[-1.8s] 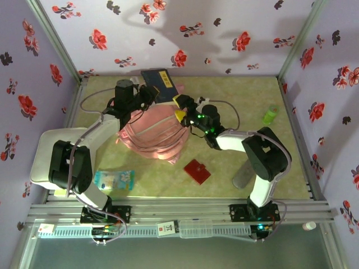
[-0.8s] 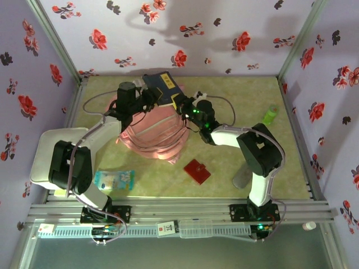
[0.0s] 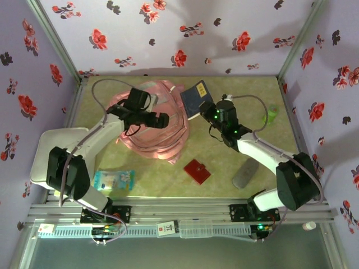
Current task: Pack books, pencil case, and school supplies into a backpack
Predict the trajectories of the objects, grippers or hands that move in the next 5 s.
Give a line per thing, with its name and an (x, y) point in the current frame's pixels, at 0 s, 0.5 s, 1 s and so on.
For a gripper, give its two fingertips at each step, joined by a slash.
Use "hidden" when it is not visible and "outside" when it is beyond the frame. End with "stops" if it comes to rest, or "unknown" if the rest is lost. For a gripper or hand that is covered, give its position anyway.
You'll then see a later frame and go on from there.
dark blue book with yellow label: (197, 100) (200, 109) (200, 110) (202, 109) (201, 110) (185, 116) (172, 116) (165, 115) hidden hidden hidden
pink backpack: (150, 120) (150, 120) (150, 120) (151, 120) (152, 120) (156, 119) (159, 119) (160, 118) (162, 117) (164, 116) (164, 115)
left gripper: (167, 118)/(165, 126) (170, 133)/(165, 139) (167, 134)/(163, 138) (164, 131)/(163, 132) (161, 119)/(160, 120) (164, 113)/(163, 114) (165, 111)/(164, 112) (165, 110)/(164, 111) (167, 107)/(166, 110) (170, 102)/(169, 109) (163, 106)/(162, 114)
right gripper: (200, 106)/(201, 109) (203, 114)/(204, 117) (203, 114)/(204, 117) (204, 114)/(205, 117) (203, 116)/(204, 118) (190, 119)/(191, 121) (180, 118)/(181, 122) (174, 117)/(178, 124) (185, 115)/(188, 122) (205, 112)/(208, 119) (210, 113)/(212, 119)

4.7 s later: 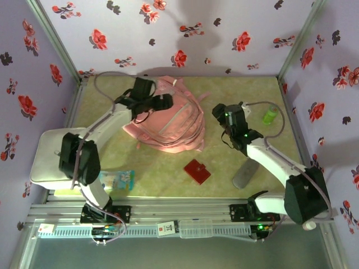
pink backpack: (164, 115) (164, 115) (164, 114) (165, 113) (169, 109) (176, 106) (180, 103) (183, 101) stops
left gripper: (171, 100)/(171, 108) (157, 110)/(156, 117) (144, 119)/(142, 127) (136, 126)/(133, 133) (146, 128)/(144, 131) (156, 127)/(155, 129) (159, 123)/(158, 125) (161, 121)/(160, 123) stops
right gripper: (214, 111)/(217, 118) (207, 115)/(209, 120) (200, 119)/(202, 123) (196, 119)/(197, 123) (202, 108)/(203, 110) (208, 111)/(209, 116) (182, 125)/(184, 132) (165, 132)/(168, 140) (163, 130)/(165, 135) (163, 129)/(164, 131) (175, 130)/(176, 132)

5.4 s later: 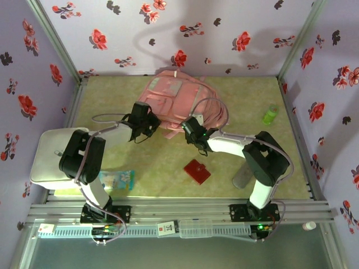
pink backpack: (182, 101) (181, 102) (176, 103) (166, 103) (161, 104) (161, 104) (161, 104) (161, 104) (161, 105) (159, 106) (156, 107)
left gripper: (161, 121)/(160, 123) (159, 120)/(157, 123) (152, 117)/(151, 119) (142, 116)/(138, 123) (144, 123)/(137, 136) (150, 128)/(146, 137) (151, 128)/(149, 131) (150, 127)/(149, 129) (150, 127)/(148, 128) (146, 125)/(145, 127) (142, 123)/(138, 130)
right gripper: (186, 130)/(187, 132) (193, 130)/(195, 131) (190, 130)/(191, 131) (172, 130)/(173, 132) (164, 131)/(165, 132) (164, 131)/(166, 132) (170, 129)/(171, 131) (178, 128)/(179, 129) (186, 126)/(187, 128) (185, 127)/(187, 129) (172, 130)/(173, 131)

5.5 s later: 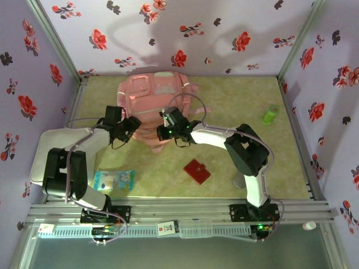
left gripper: (141, 123)/(134, 136) (144, 129)/(142, 133) (143, 128)/(141, 131) (142, 128)/(141, 130) (141, 127)/(140, 129) (141, 127)/(139, 129) (151, 118)/(150, 125) (168, 124)/(165, 131) (171, 129)/(168, 133) (168, 132)/(166, 134) (167, 136)/(165, 138)
right gripper: (158, 130)/(159, 132) (158, 130)/(159, 132) (167, 128)/(168, 130) (172, 127)/(173, 129) (177, 126)/(178, 128) (180, 124)/(182, 126) (178, 125)/(179, 127) (176, 126)/(178, 128) (178, 126)/(180, 127) (181, 124)/(183, 126) (186, 122)/(187, 124)

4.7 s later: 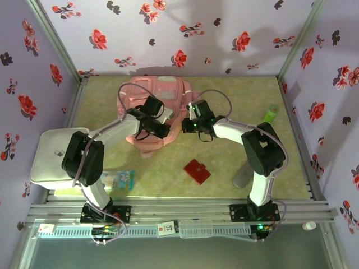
pink backpack: (154, 113) (156, 118) (158, 121) stops
left gripper: (167, 133)/(165, 135) (168, 139)/(166, 141) (173, 139)/(170, 143) (176, 133)/(172, 139) (173, 131)/(168, 136) (170, 128)/(165, 133) (166, 127)/(163, 131) (163, 129)/(162, 131) stops
right gripper: (183, 124)/(184, 126) (189, 121)/(190, 122) (193, 118)/(194, 122) (193, 116)/(194, 122) (191, 112)/(193, 118) (190, 108)/(191, 114) (185, 105)/(188, 112) (177, 104)/(185, 110) (178, 107)/(180, 111) (179, 110)/(179, 113) (180, 112)/(180, 115)

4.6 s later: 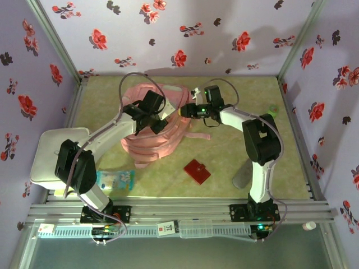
pink backpack: (156, 122) (156, 122) (156, 122) (156, 122) (157, 122) (157, 122) (157, 122) (158, 122) (160, 120) (162, 119) (163, 118)
left gripper: (162, 129)/(160, 131) (162, 129)/(160, 131) (162, 129)/(160, 131) (162, 129)/(161, 131) (164, 129)/(162, 130) (165, 127)/(164, 129) (165, 127)/(164, 129) (169, 125)/(165, 129) (173, 126)/(169, 131) (175, 124)/(171, 128) (176, 120)/(173, 124)
right gripper: (179, 111)/(179, 114) (180, 113)/(180, 116) (180, 114)/(180, 117) (180, 115)/(180, 118) (181, 118)/(181, 121) (178, 125)/(178, 128) (179, 125)/(180, 128) (181, 124)/(181, 127) (188, 119)/(189, 123) (186, 122)/(187, 125) (182, 127)/(183, 130)

